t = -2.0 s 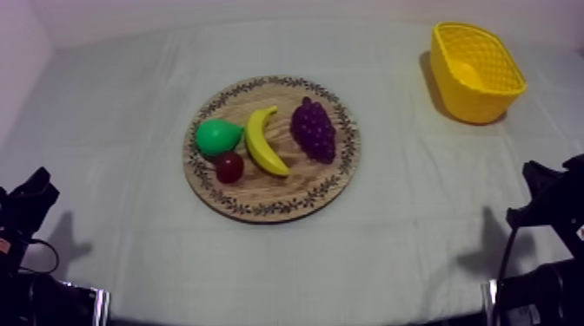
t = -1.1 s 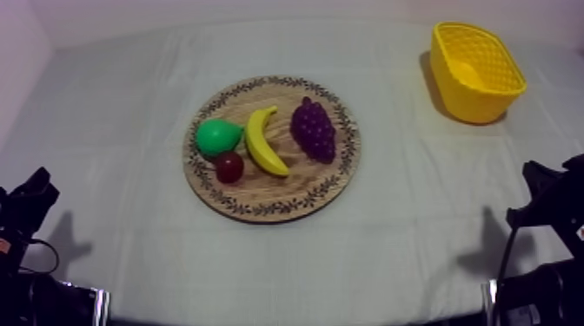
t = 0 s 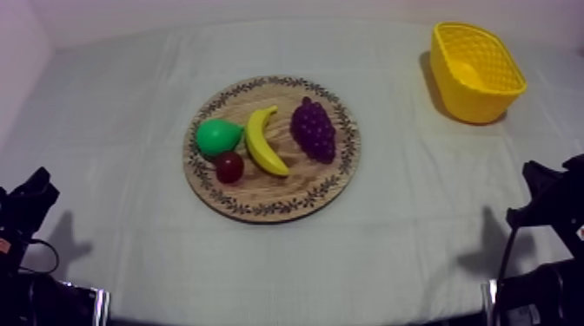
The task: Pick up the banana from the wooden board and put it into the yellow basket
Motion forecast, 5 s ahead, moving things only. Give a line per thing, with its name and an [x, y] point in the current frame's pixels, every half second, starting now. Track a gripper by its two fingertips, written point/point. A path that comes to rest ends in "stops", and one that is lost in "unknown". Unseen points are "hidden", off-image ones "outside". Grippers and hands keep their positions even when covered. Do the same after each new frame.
robot's right gripper: [527, 166]/[528, 166] [527, 166]/[528, 166] [527, 166]/[528, 166] [522, 150]/[522, 149] [496, 88]/[497, 88] [430, 65]/[431, 65] [368, 34]/[369, 34] [289, 29]/[290, 29] [273, 34]/[274, 34] [259, 59]/[283, 51] [229, 80]/[311, 53]

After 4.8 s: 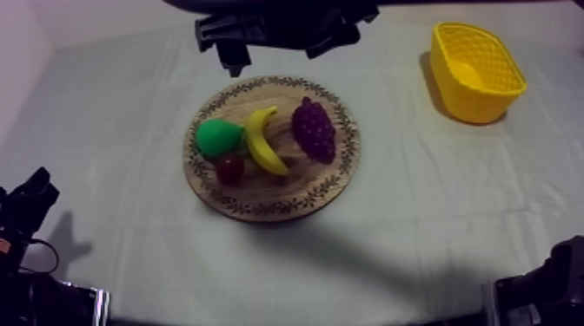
yellow banana: [261, 143] [261, 143] [261, 143] [261, 143] [265, 142] [282, 119] [357, 62] [462, 32] [502, 48] [487, 74] [477, 82]
robot's right gripper: [232, 73]/[307, 49] [233, 94]/[308, 68] [238, 125]/[294, 102] [236, 134]/[279, 115] [247, 144]/[276, 130] [252, 119]/[272, 111] [315, 42]/[337, 37] [440, 16]/[458, 15] [489, 31]/[505, 30] [463, 57]/[497, 54] [505, 37]/[515, 36]

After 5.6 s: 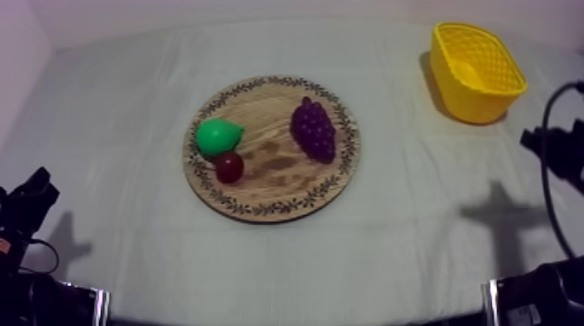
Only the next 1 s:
robot's right gripper: [535, 132]/[539, 133] [528, 169]/[528, 169] [530, 167]/[531, 166]

